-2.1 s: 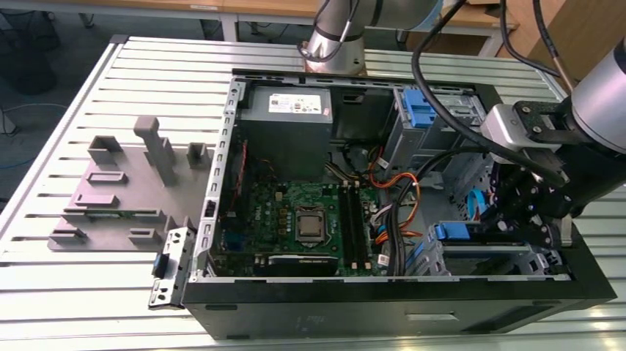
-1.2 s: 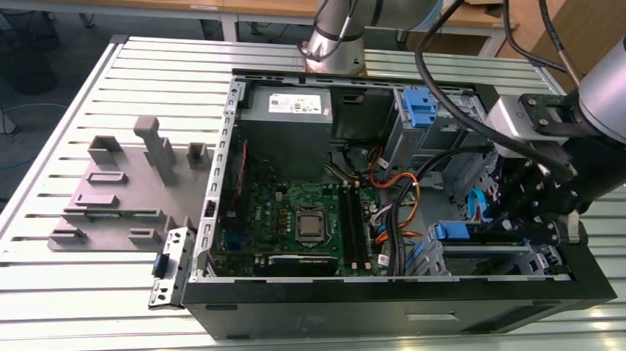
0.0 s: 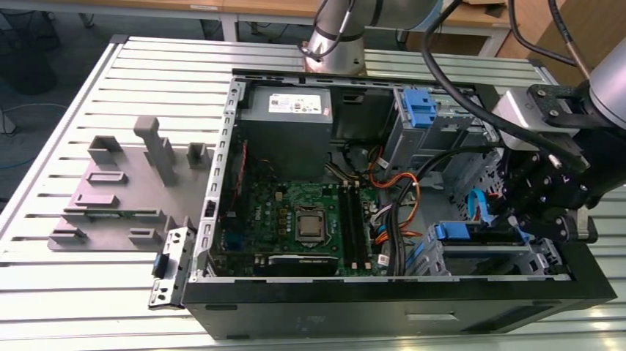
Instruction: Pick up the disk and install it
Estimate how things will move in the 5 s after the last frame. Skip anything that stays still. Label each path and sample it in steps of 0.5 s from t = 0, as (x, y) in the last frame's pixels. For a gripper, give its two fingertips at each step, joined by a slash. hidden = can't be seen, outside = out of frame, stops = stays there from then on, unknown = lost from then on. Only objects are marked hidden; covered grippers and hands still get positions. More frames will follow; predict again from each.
gripper: (499, 214)/(503, 224) (500, 214)/(504, 224) (501, 212)/(505, 223) (503, 211)/(506, 222) (503, 211)/(506, 222) (504, 211)/(508, 222) (507, 211)/(511, 221) (508, 210)/(512, 220) (510, 207)/(515, 217) (511, 205)/(515, 215) (510, 200)/(515, 211)

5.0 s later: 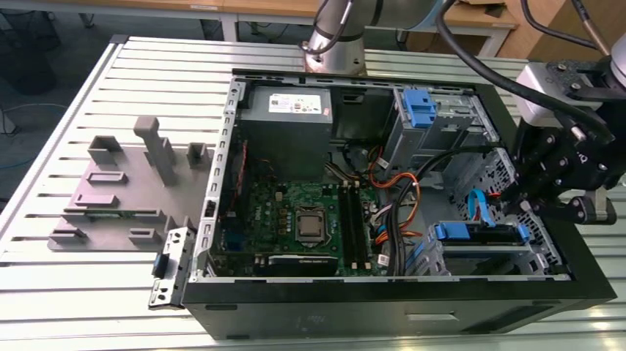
gripper: (510, 200)/(515, 211) (511, 197)/(516, 207) (519, 196)/(523, 206) (527, 196)/(532, 206) (529, 198)/(534, 208) (528, 199)/(533, 209) (528, 199)/(532, 209) (526, 198)/(530, 208) stops

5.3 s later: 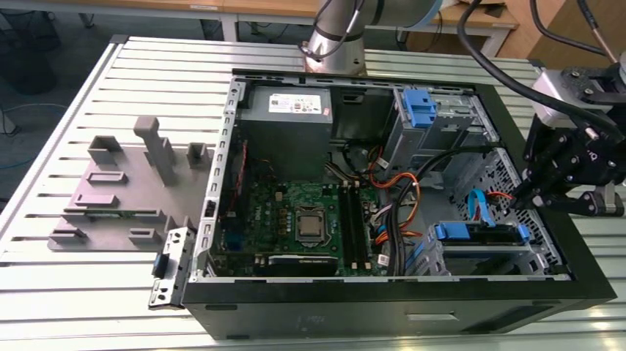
gripper: (523, 197)/(527, 206) (522, 198)/(526, 208) (522, 198)/(526, 208) (522, 199)/(526, 208) (523, 201)/(525, 205) (523, 201)/(525, 205) (523, 201)/(525, 205) (518, 201)/(520, 205) (517, 204)/(519, 208) (518, 209)/(520, 214) (520, 215)/(522, 220)

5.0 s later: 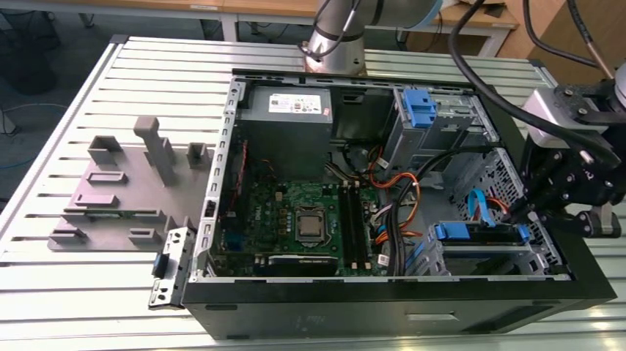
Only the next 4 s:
gripper: (520, 215)/(522, 220) (519, 218)/(521, 223) (518, 220)/(520, 225) (518, 221)/(519, 226) (518, 222)/(520, 226) (517, 221)/(520, 227) (515, 217)/(522, 232) stops

